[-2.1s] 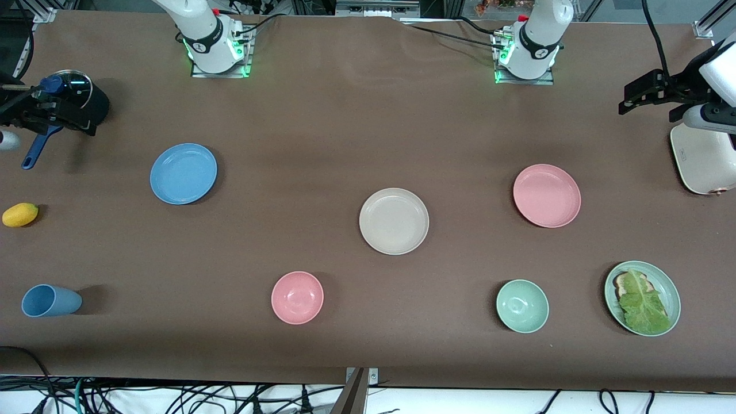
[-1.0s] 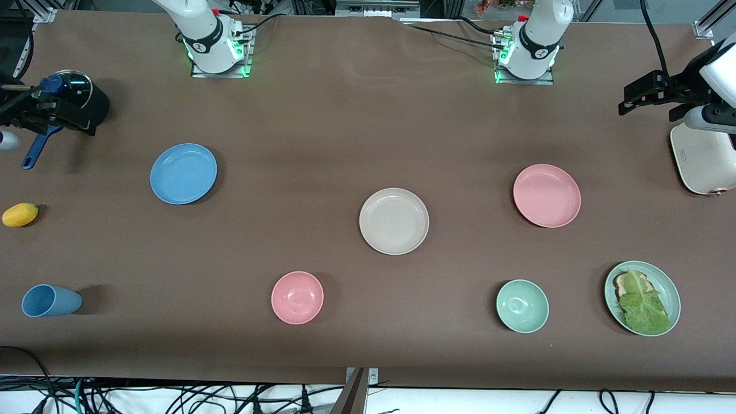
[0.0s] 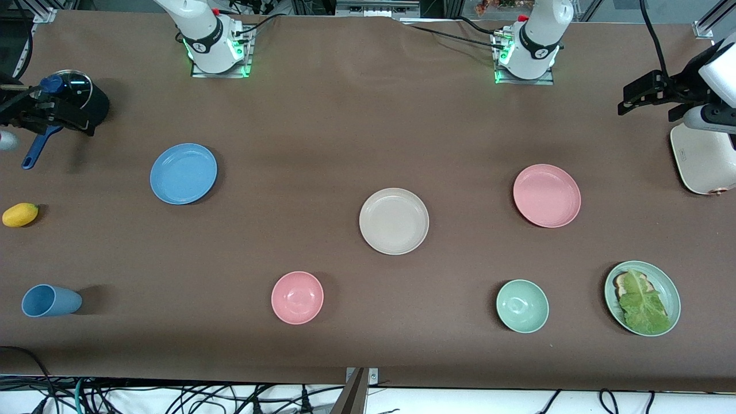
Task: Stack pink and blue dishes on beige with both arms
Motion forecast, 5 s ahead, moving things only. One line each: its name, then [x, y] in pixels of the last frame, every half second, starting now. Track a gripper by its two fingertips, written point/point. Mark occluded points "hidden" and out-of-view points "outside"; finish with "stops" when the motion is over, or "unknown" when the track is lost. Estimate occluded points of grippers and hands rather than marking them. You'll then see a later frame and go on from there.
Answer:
robot's left gripper: [620, 110]/[667, 116] [620, 110]/[667, 116] [620, 110]/[667, 116] [614, 124]/[658, 129] [609, 159]/[649, 161] [574, 205]/[608, 206] [583, 223]/[610, 223] [573, 223]/[597, 225] [569, 216]/[592, 219] [565, 205]/[589, 209] [562, 203]/[584, 207]

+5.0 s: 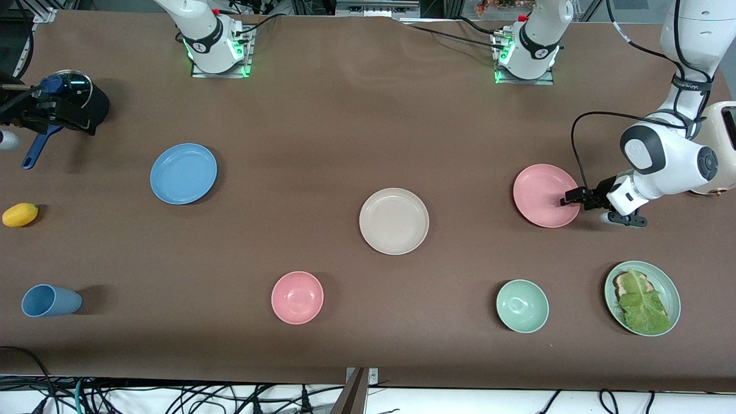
pink plate: [546, 195] [542, 202] [539, 203] [536, 200] [514, 202] [463, 207] [422, 213] [404, 219] [400, 222] [399, 224] [393, 222]
robot's left gripper: [562, 203]/[585, 207] [568, 206]/[573, 207] [570, 206]/[571, 206] [571, 204]/[572, 204] [548, 206]/[549, 207] [495, 204]/[497, 204] [452, 207]/[453, 207] [434, 211]/[435, 211] [431, 214]/[432, 214] [428, 215]/[434, 214] [422, 217]/[441, 214]

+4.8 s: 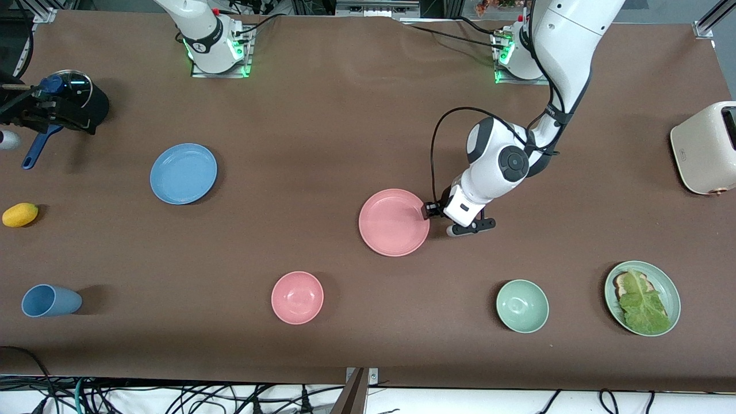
blue plate: [183, 174] [183, 174] [183, 174] [183, 174] [183, 174] [183, 174] [183, 176] [184, 179] [200, 196] [274, 209] [354, 218]
robot's left gripper: [424, 216]/[439, 214] [427, 219]/[449, 216] [455, 215]/[486, 213] [495, 216]/[530, 217] [555, 214]/[592, 219] [596, 209]/[633, 214] [614, 179]/[655, 183] [623, 166]/[667, 171] [629, 131]/[674, 137] [638, 126]/[683, 130] [632, 116]/[677, 120]
robot's right gripper: [48, 129]/[92, 131] [47, 131]/[91, 132] [50, 136]/[91, 138] [98, 173]/[130, 175] [128, 175]/[155, 177] [139, 171]/[163, 174] [150, 171]/[161, 172] [156, 170]/[158, 170] [165, 189]/[166, 189] [238, 204]/[240, 204] [323, 213]/[325, 213]

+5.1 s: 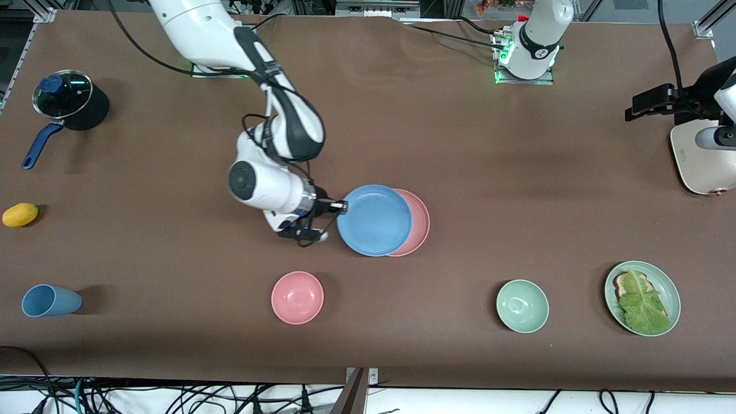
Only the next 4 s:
blue plate: [375, 220] [384, 221] [393, 222] stops
robot's right gripper: [342, 211]/[343, 211] [362, 210]/[364, 211] [356, 211]/[368, 213] [290, 218]/[322, 219] [180, 222]/[217, 219] [99, 187]/[142, 185] [75, 164]/[119, 159] [84, 142]/[128, 143] [81, 142]/[122, 145]

